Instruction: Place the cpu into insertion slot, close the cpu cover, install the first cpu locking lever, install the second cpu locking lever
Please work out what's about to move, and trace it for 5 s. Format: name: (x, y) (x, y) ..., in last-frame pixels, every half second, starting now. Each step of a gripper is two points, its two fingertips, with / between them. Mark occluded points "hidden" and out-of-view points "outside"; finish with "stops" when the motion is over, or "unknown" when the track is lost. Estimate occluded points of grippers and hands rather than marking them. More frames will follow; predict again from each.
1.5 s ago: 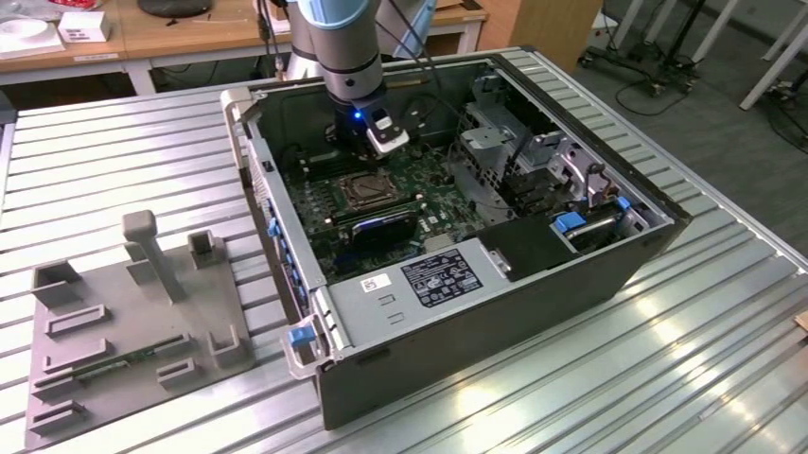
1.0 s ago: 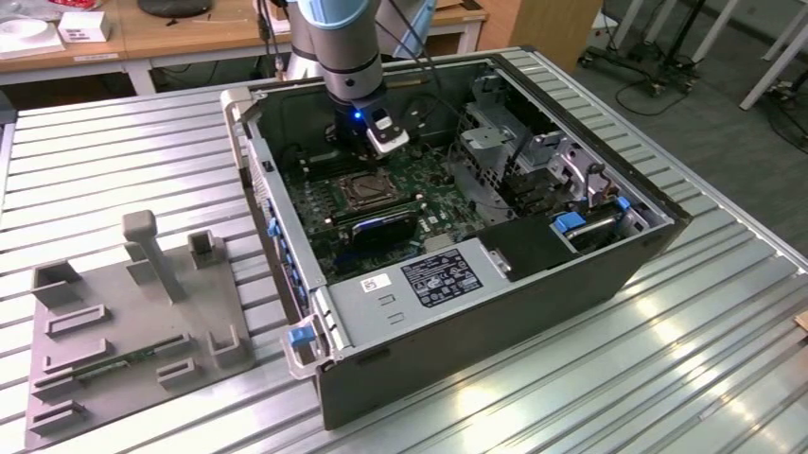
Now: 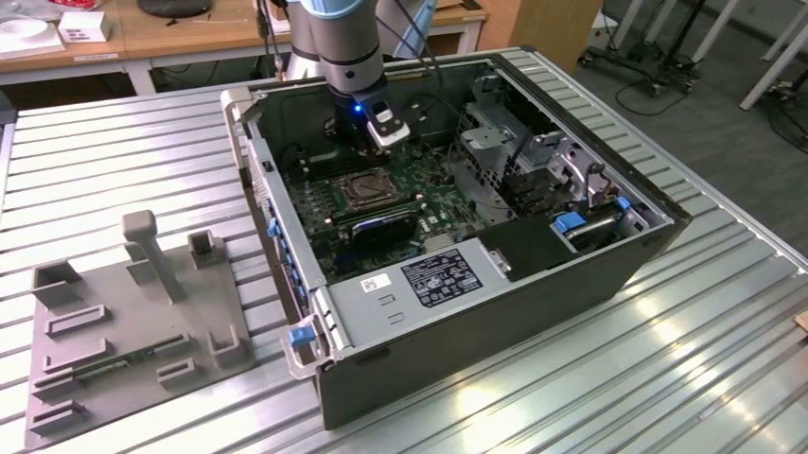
gripper: (376, 163)/(375, 163) (374, 164)/(374, 164) (374, 164)/(373, 164) (374, 164)/(373, 164) (370, 167)/(370, 167) (367, 173)/(367, 173) stops

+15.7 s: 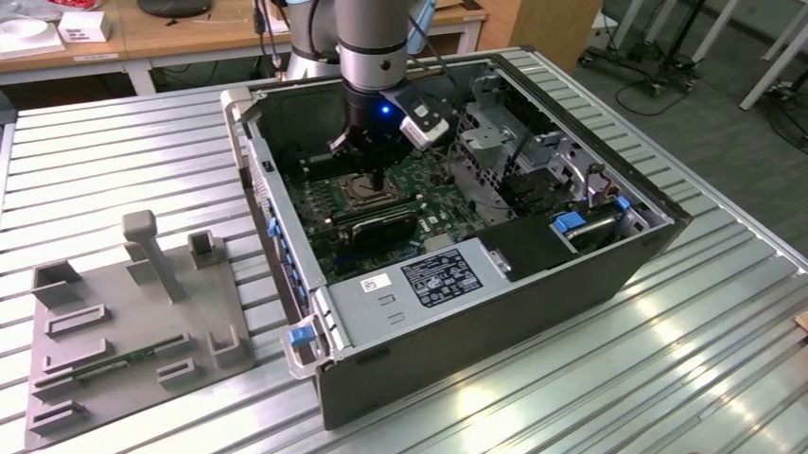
gripper: (378, 189)/(378, 189) (377, 190)/(377, 191) (377, 190)/(377, 191) (371, 194)/(371, 194) (367, 197)/(367, 197) (365, 201)/(364, 201) (363, 203)/(362, 203) (361, 204)/(361, 204) (359, 206)/(359, 206) stops

